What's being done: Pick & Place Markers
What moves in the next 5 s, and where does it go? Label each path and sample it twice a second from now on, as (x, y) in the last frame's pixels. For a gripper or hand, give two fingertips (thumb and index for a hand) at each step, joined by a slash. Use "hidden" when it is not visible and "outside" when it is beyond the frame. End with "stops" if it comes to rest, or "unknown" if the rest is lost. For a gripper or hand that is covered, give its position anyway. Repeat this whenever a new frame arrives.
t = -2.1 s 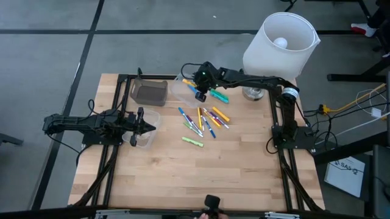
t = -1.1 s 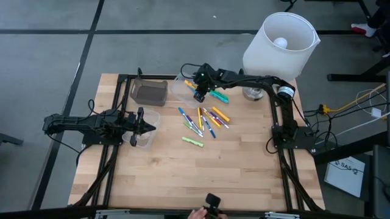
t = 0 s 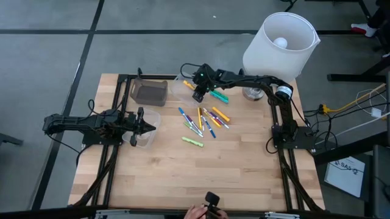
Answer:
yellow highlighter: (192, 87) (191, 86) (191, 86) (191, 87) (183, 97) (182, 98) (182, 98) hidden hidden (182, 98) (182, 98)
operator's hand: (207, 209)/(203, 205) (207, 209)/(203, 205) (208, 209)/(204, 205) (208, 209)/(204, 206) (207, 210)/(202, 207) (204, 218)/(200, 215) outside outside outside outside outside
robot's right gripper: (195, 90)/(197, 87) (195, 89)/(196, 86) (195, 89)/(196, 86) (194, 89)/(196, 86) (193, 89)/(197, 83) (190, 87)/(194, 80) (187, 91)/(191, 84) (184, 97)/(187, 90) (182, 110)/(184, 101) (182, 119)/(183, 111) (183, 122)/(185, 113)

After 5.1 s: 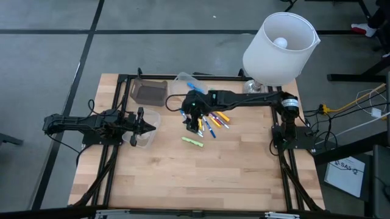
light green highlighter: (193, 142) (193, 142) (193, 142) (193, 142) (193, 142) hidden hidden hidden hidden hidden (182, 138)
robot's right gripper: (184, 123)/(185, 114) (186, 131)/(188, 122) (191, 136)/(194, 127) (192, 139)/(194, 131) (191, 145)/(193, 137) (192, 146)/(195, 139) (193, 143)/(194, 141) (193, 144)/(194, 142) (190, 145)/(191, 142) (185, 143)/(186, 141) (179, 139)/(180, 137)

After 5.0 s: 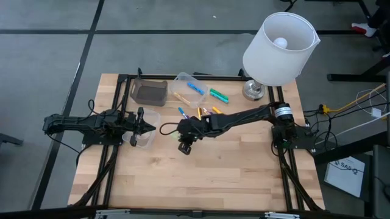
light green highlighter: (182, 138) (178, 131) (174, 119) (174, 112) (175, 106) (179, 96) (184, 85) (187, 83) (190, 81) (190, 83) (189, 85)
operator's hand: outside outside outside outside outside outside outside outside (204, 218)/(201, 216) (202, 218)/(199, 213) (199, 218)/(196, 210)
robot's right gripper: (179, 139)/(180, 137) (174, 132)/(175, 129) (174, 121)/(175, 119) (173, 113)/(174, 111) (175, 108)/(176, 105) (179, 97)/(180, 95) (183, 86)/(185, 84) (189, 80)/(190, 78) (190, 82)/(192, 80) (191, 87)/(192, 85) (190, 92)/(191, 90)

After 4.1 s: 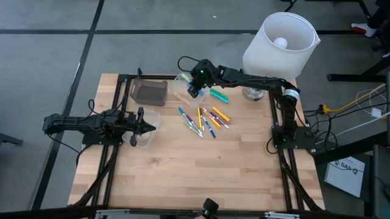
operator's hand: (204, 218)/(201, 216) (201, 218)/(198, 213) (198, 218)/(195, 209) (195, 217)/(193, 206) (195, 216)/(193, 204) (195, 215)/(193, 202) (196, 214)/(193, 201) outside outside outside outside
robot's right gripper: (190, 83)/(192, 81) (191, 88)/(192, 86) (189, 92)/(190, 90) (187, 89)/(188, 87) (188, 90)/(189, 88) (187, 91)/(190, 87) (185, 85)/(188, 81) (179, 86)/(182, 81) (176, 104)/(178, 98) (178, 116)/(179, 109) (193, 125)/(193, 118)

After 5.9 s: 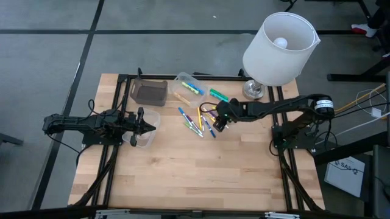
dark blue and white marker: (209, 127) (209, 127) (209, 127) (208, 128) (205, 128) (191, 123) (177, 100) (177, 101) (172, 97) (167, 93) (165, 90)
light blue and white marker: (185, 117) (185, 117) (185, 117) (182, 118) (169, 123) (160, 126) stops
green and white marker: (193, 130) (193, 130) (193, 130) (187, 133) (171, 151) (157, 178) (152, 208) stops
maroon and white marker: (194, 125) (194, 125) (194, 125) (190, 127) (178, 135) (165, 145) (161, 149) stops
thin yellow marker: (199, 118) (199, 118) (199, 118) (193, 121) (185, 125) stops
brown and white marker: (202, 119) (202, 119) (202, 119) (195, 122) (188, 126) stops
robot's left gripper: (156, 129)/(156, 129) (156, 129)/(156, 129) (156, 129)/(156, 129) (156, 129)/(156, 129) (156, 129)/(156, 129) (156, 129)/(156, 129) (155, 126)/(155, 127) (156, 126)/(155, 126) (154, 109)/(153, 114) (158, 99)/(158, 104) (165, 90)/(165, 94)
robot's right gripper: (216, 118)/(220, 113) (214, 128)/(216, 122) (212, 135)/(215, 129) (213, 135)/(215, 132) (212, 134)/(213, 133) (194, 127)/(195, 126) (181, 111)/(182, 110) (180, 111)/(181, 111) (176, 108)/(177, 108) (172, 103)/(173, 102) (171, 103)/(171, 102)

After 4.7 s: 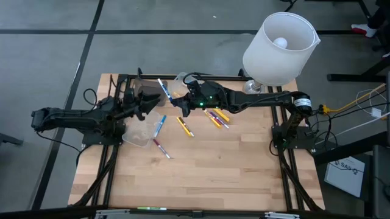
dark blue and white marker: (166, 91) (165, 90) (165, 89) (165, 89) (166, 89) (166, 87) (158, 83) (153, 82) (151, 86) (150, 89) (149, 92)
robot's left gripper: (161, 94)/(161, 99) (170, 89)/(170, 93) (171, 88)/(171, 88) (171, 86)/(172, 87) (172, 85)/(172, 86) (173, 86)/(173, 87) (164, 77)/(164, 78) (156, 78)/(157, 79) (156, 85)/(157, 86) (156, 89)/(157, 90) (156, 85)/(156, 86)
robot's right gripper: (171, 102)/(172, 101) (171, 102)/(171, 102) (172, 99)/(172, 98) (172, 96)/(173, 95) (176, 99)/(181, 93) (179, 103)/(184, 97) (179, 103)/(184, 97) (180, 103)/(184, 97) (180, 103)/(184, 97) (181, 104)/(186, 99) (182, 105)/(187, 99)

